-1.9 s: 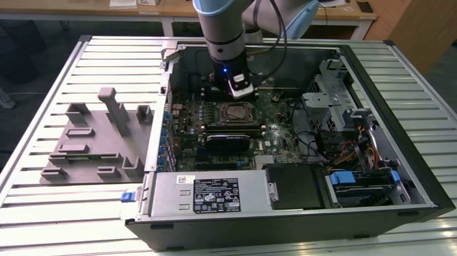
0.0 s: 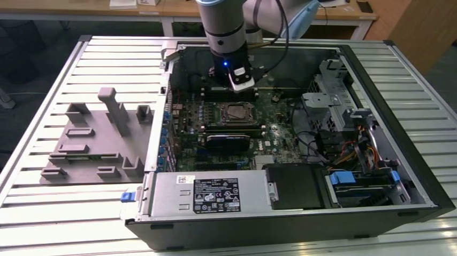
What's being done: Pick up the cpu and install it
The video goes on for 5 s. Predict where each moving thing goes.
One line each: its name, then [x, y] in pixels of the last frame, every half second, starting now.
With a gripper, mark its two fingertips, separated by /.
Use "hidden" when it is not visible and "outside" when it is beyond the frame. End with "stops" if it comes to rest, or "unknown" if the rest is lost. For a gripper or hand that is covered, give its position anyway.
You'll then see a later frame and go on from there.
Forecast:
gripper: [239, 95]/[238, 95] [239, 96]/[239, 96] [239, 98]/[239, 98] [239, 100]/[239, 100] [238, 102]/[238, 102] [238, 104]/[238, 104] stops

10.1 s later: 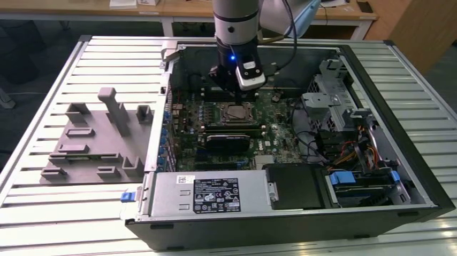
gripper: [239, 103]/[239, 102] [240, 103]/[239, 103] [240, 104]/[239, 104] [240, 105]/[240, 105] [240, 106]/[240, 106] [240, 108]/[240, 108] [240, 110]/[240, 110] [240, 111]/[240, 111] [239, 111]/[239, 111] [235, 113]/[235, 112] [235, 113]/[235, 113]

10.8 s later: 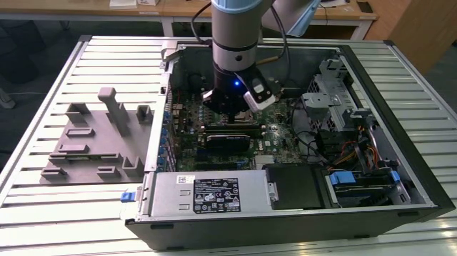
gripper: [231, 121]/[230, 121] [229, 121]/[229, 121] [228, 122]/[227, 122] [227, 123]/[226, 123] [226, 122]/[226, 122] [225, 122]/[225, 122] [225, 122]/[225, 122] [224, 124]/[224, 124] stops

